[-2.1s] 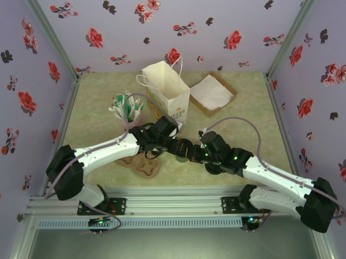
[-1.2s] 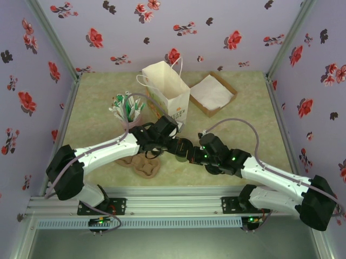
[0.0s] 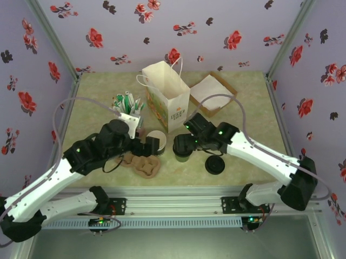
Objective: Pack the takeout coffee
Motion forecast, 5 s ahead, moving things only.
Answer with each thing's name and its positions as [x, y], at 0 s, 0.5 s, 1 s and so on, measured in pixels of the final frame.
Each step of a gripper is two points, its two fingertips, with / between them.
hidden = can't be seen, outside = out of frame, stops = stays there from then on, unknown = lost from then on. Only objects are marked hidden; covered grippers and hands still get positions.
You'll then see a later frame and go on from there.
robot's left gripper: [139, 134]/[158, 139] [133, 139]/[153, 144] [133, 139]/[152, 144] [133, 139]/[152, 144] [133, 139]/[152, 144] [133, 139]/[152, 144] [132, 139]/[152, 144] [132, 139]/[151, 144] [132, 139]/[152, 144] [155, 138]/[160, 139] [180, 140]/[181, 140]
robot's right gripper: [179, 145]/[199, 143] [174, 148]/[193, 143] [173, 149]/[192, 143] [173, 149]/[193, 143] [174, 149]/[193, 142] [173, 151]/[192, 144] [175, 150]/[191, 144] [176, 151]/[195, 144] [176, 148]/[196, 142] [193, 148]/[195, 148] [191, 151]/[191, 151]

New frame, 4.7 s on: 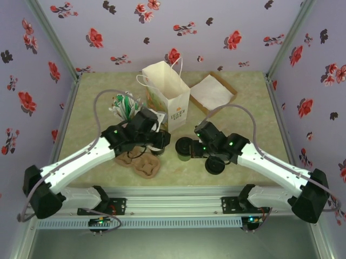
robot's left gripper: [167, 137]/[170, 138] [182, 141]/[183, 142] [185, 143]/[185, 143] [184, 144]/[184, 144] [184, 144]/[184, 144] [182, 145]/[182, 145] [182, 144]/[182, 144] [178, 139]/[183, 140] [148, 131]/[164, 135] [138, 135]/[157, 138] [137, 135]/[156, 138]
robot's right gripper: [193, 150]/[193, 150] [190, 151]/[190, 151] [188, 150]/[188, 150] [191, 149]/[191, 149] [188, 150]/[188, 150] [189, 148]/[189, 148] [188, 147]/[189, 147] [193, 138]/[199, 140] [182, 137]/[197, 136] [174, 139]/[190, 134] [174, 140]/[190, 135]

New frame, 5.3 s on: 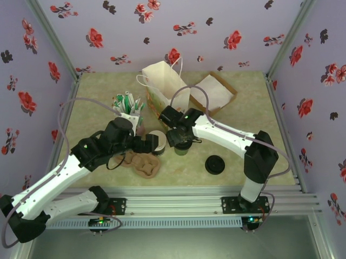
green coffee cup with black lid: [182, 144] [194, 141] [209, 137] [227, 134] [232, 134] [233, 134] [233, 134] hidden hidden [233, 134] [233, 134]
white printed paper bag: [167, 97] [167, 97] [167, 97] [167, 97] [167, 97] [167, 97] [167, 97] [167, 97] [169, 97] [175, 99] [174, 102]
robot's left gripper: [136, 135]/[156, 138] [136, 135]/[156, 138] [136, 135]/[156, 138] [136, 135]/[156, 138] [137, 135]/[156, 138] [137, 135]/[156, 137] [119, 130]/[140, 130] [110, 137]/[131, 135] [111, 140]/[131, 137] [112, 141]/[132, 139] [114, 140]/[133, 137]
robot's right gripper: [175, 141]/[190, 135] [176, 140]/[190, 135] [195, 133]/[209, 130] [223, 127]/[238, 128] [224, 127]/[241, 128] [225, 123]/[243, 125] [196, 98]/[211, 98] [161, 93]/[176, 90] [164, 102]/[174, 99] [169, 107]/[177, 103] [176, 115]/[184, 111]

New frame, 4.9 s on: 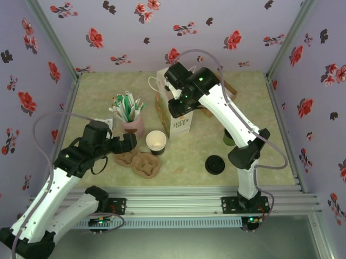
white printed paper bag: [175, 102] [167, 105] [167, 105] [167, 106] [176, 114] [177, 117] stops
robot's left gripper: [114, 140]/[133, 137] [115, 140]/[134, 137] [115, 140]/[134, 137] [115, 140]/[134, 137] [114, 144]/[133, 141] [112, 146]/[131, 143] [95, 147]/[113, 143] [85, 160]/[104, 155] stops
robot's right gripper: [175, 114]/[183, 110] [171, 109]/[183, 103] [163, 108]/[172, 103] [167, 106]/[167, 106] [178, 115]/[178, 115] [174, 119]/[187, 112] [154, 134]/[170, 122] [135, 159]/[146, 147] [135, 166]/[143, 156] stops

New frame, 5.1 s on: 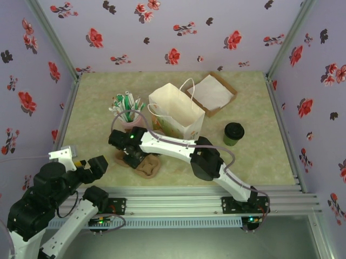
robot's left gripper: [85, 161]/[104, 156] [85, 161]/[104, 156] [85, 161]/[104, 156] [86, 161]/[104, 156] [100, 164]/[113, 157] [106, 162]/[110, 159] [111, 160]/[112, 159] [117, 161]/[117, 161] stops

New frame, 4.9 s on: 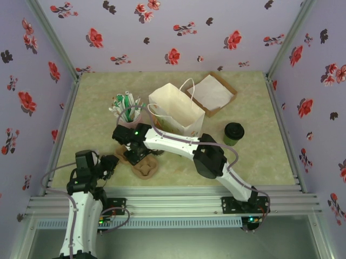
robot's left gripper: [117, 162]/[118, 159] [117, 162]/[118, 159] [117, 163]/[118, 160] [114, 158]/[115, 154] [116, 156]/[118, 151] stops

